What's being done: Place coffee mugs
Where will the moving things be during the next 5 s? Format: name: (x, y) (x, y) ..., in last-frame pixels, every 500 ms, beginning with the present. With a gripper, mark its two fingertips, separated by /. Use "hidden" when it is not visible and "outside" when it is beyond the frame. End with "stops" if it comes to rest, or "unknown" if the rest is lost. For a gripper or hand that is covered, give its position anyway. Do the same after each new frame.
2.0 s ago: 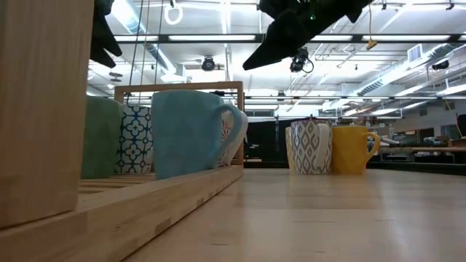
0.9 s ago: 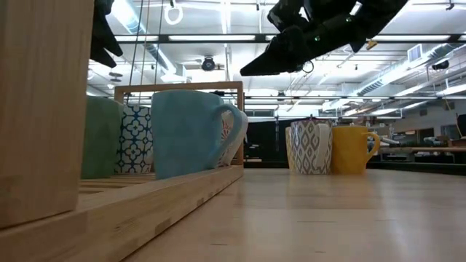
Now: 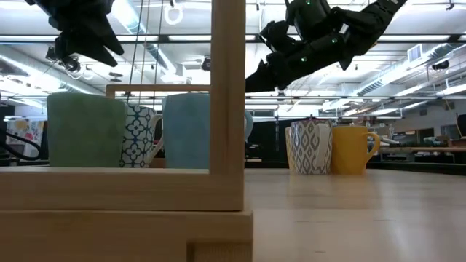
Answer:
solid yellow mug: (352, 150) (352, 150) (352, 150) (352, 150) (352, 150) (352, 150) (352, 150) (353, 150) (355, 149) (357, 149) (356, 133)
robot's right gripper: (232, 91)/(233, 90) (250, 55)/(251, 57) (284, 64)/(286, 67) (290, 57)/(295, 62) (338, 88)/(347, 89) (346, 99)/(356, 100) (348, 121)/(358, 123) (353, 139)/(363, 141) (356, 141)/(361, 142) (358, 141)/(359, 141) (356, 122)/(358, 122)

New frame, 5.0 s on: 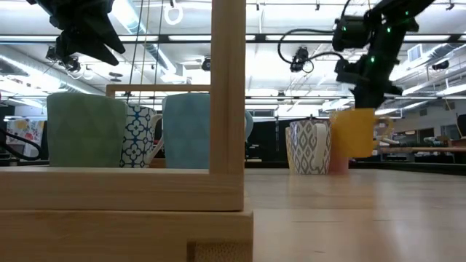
wooden rack: (135, 171) (135, 171) (135, 171) (135, 171) (135, 171) (135, 171) (135, 171) (135, 171) (145, 171) stops
solid yellow mug: (356, 133) (334, 77) (315, 44) (272, 7) (229, 0) (210, 29) (198, 66) (196, 105) (195, 118) (194, 120) (192, 122)
gray and white diamond-patterned mug: (310, 147) (293, 147) stops
robot's right gripper: (356, 122)/(358, 122) (333, 76)/(334, 78) (315, 48)/(316, 51) outside outside (210, 38)/(211, 41) (202, 67)/(203, 70) (201, 101)/(202, 103) (200, 107)/(202, 110) stops

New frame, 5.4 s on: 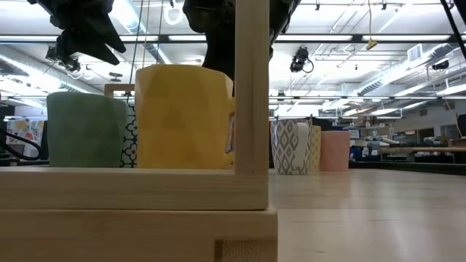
robot's right gripper: (198, 105)/(203, 112) (198, 103)/(204, 112) (191, 83)/(196, 95) (195, 61)/(199, 76) outside/(218, 17) (245, 7)/(248, 17) (275, 57)/(281, 61) (296, 92)/(303, 94) (294, 111)/(302, 113) (302, 127)/(311, 129) (295, 128)/(304, 130)

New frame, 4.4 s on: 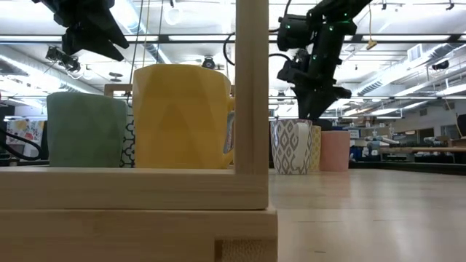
gray and white diamond-patterned mug: (291, 147) (291, 147) (291, 147) (290, 147) (292, 147) (291, 144) (286, 136) (281, 101) (267, 52) (248, 38) (242, 35)
robot's left gripper: (121, 65)/(127, 53) (121, 65)/(127, 53) (121, 65)/(127, 53) (121, 65)/(127, 53) (121, 65)/(127, 53) (121, 65)/(127, 53) (121, 65)/(127, 53) (147, 32)/(149, 17) (181, 8)/outside outside (222, 3)/(229, 5)
robot's right gripper: (300, 124)/(309, 125) (295, 128)/(304, 130) (295, 128)/(304, 130) (295, 130)/(304, 132) (295, 141)/(303, 144) (298, 142)/(301, 143) (297, 141)/(299, 142) (288, 109)/(291, 111) (276, 64)/(278, 66) (251, 46)/(253, 48) (249, 44)/(251, 46)

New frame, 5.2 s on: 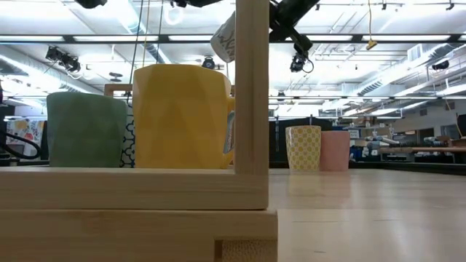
gray and white diamond-patterned mug: (242, 34) (238, 28) (233, 23) (233, 22) (234, 23) (233, 24) (233, 26) (230, 25) (227, 23) stops
robot's left gripper: outside/(231, 1) outside (227, 5)/(234, 7) (226, 10)/(232, 12) (230, 14)/(232, 15) (230, 13)/(232, 15) (231, 18)/(233, 19) (232, 14)/(234, 16) (233, 13)/(235, 14) (235, 14)/(236, 15) (236, 8)/(237, 8)
robot's right gripper: (249, 44)/(251, 47) (243, 39)/(245, 42) (239, 34)/(241, 37) (240, 35)/(241, 37) (240, 35)/(242, 38) (238, 32)/(241, 36) (238, 30)/(242, 38) (236, 26)/(242, 37) (236, 17)/(241, 30) (242, 10)/(245, 23) outside/(260, 10)

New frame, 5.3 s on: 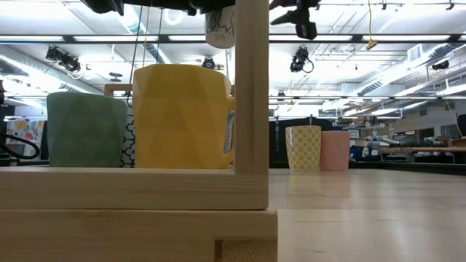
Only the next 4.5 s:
gray and white diamond-patterned mug: (225, 21) hidden hidden hidden (48, 0) (43, 0) (41, 0) (44, 0) (47, 0) (50, 0)
robot's left gripper: (237, 5)/(238, 5) outside outside outside outside outside outside outside outside outside
robot's right gripper: (266, 8)/(269, 22) (285, 28)/(289, 40) (275, 6)/(277, 20) outside/(275, 8) outside/(272, 6) outside/(270, 4) outside outside outside outside

